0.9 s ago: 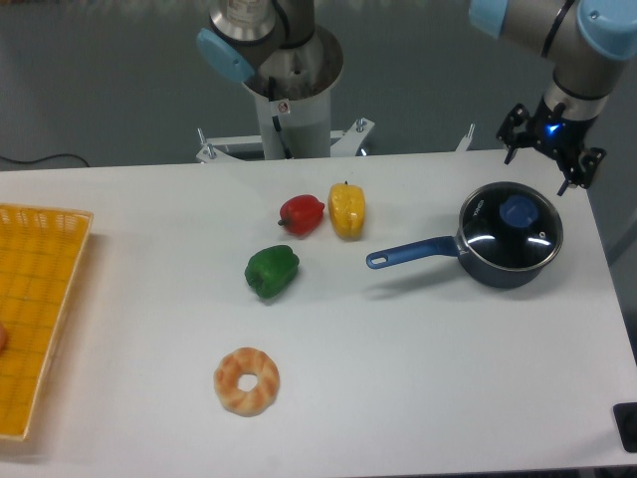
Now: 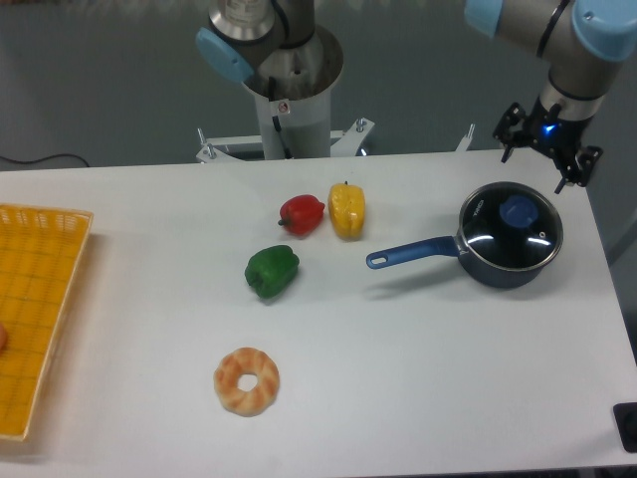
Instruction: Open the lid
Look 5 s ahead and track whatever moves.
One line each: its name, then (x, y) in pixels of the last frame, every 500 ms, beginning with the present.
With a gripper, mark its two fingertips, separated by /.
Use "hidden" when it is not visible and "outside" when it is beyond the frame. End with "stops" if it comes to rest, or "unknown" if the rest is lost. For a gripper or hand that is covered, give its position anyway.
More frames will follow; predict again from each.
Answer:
gripper: (558, 186)/(508, 158) (546, 198)/(496, 170) (546, 201)/(495, 174) (560, 200)/(506, 178) (552, 212)/(499, 191) (552, 212)/(498, 192) (551, 219)/(499, 199) (549, 221)/(497, 201) (547, 223)/(496, 203) (543, 225)/(493, 204) (537, 224)/(494, 207)

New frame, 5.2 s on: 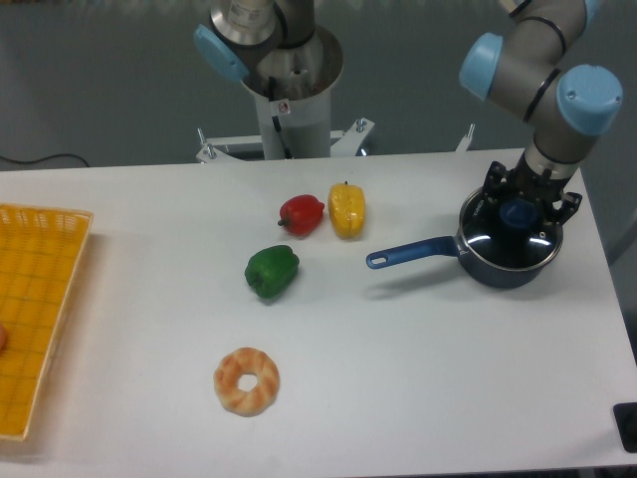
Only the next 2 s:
gripper: (534, 224)/(495, 208) (532, 224)/(497, 210) (528, 223)/(500, 211) (533, 220)/(506, 209) (535, 216)/(508, 206)

